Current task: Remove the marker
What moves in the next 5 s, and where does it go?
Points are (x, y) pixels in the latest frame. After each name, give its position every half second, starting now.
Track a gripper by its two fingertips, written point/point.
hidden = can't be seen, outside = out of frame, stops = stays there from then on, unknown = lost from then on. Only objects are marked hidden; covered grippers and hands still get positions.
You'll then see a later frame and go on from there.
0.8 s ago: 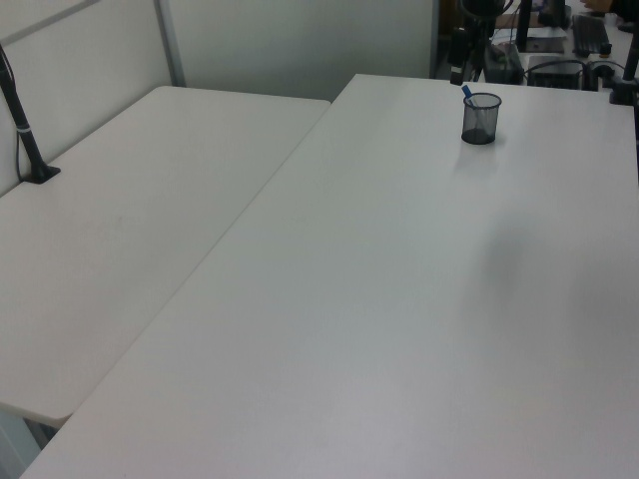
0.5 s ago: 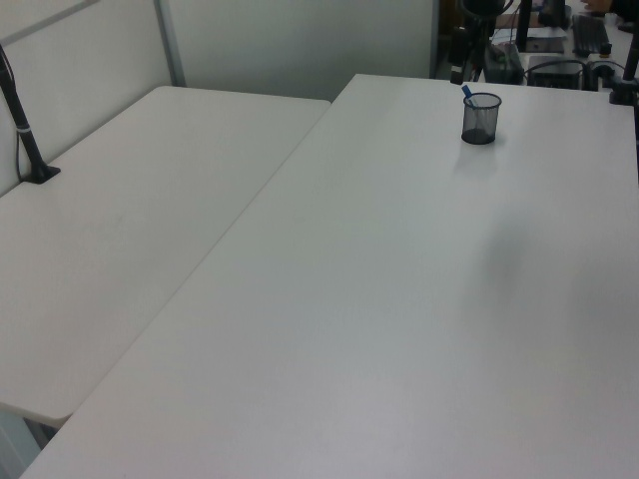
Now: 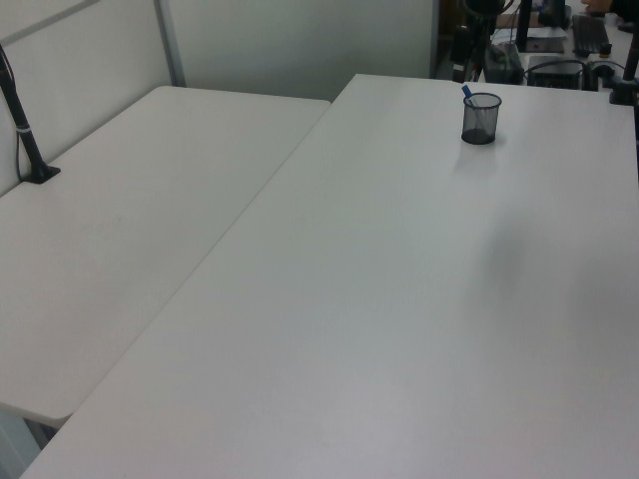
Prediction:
blue and white marker: (476, 111) (476, 111) (476, 111) (476, 108) (475, 82) (477, 78) (465, 166) (454, 211) stops
gripper: (478, 64)/(459, 83) (501, 45)/(490, 66) (493, 69)/(473, 87) (469, 89)/(458, 96) (463, 56)/(458, 59) (460, 39)/(456, 41) (434, 169)/(431, 172) (427, 200)/(423, 203) (430, 189)/(415, 203) (448, 119)/(426, 138) (492, 51)/(466, 65)

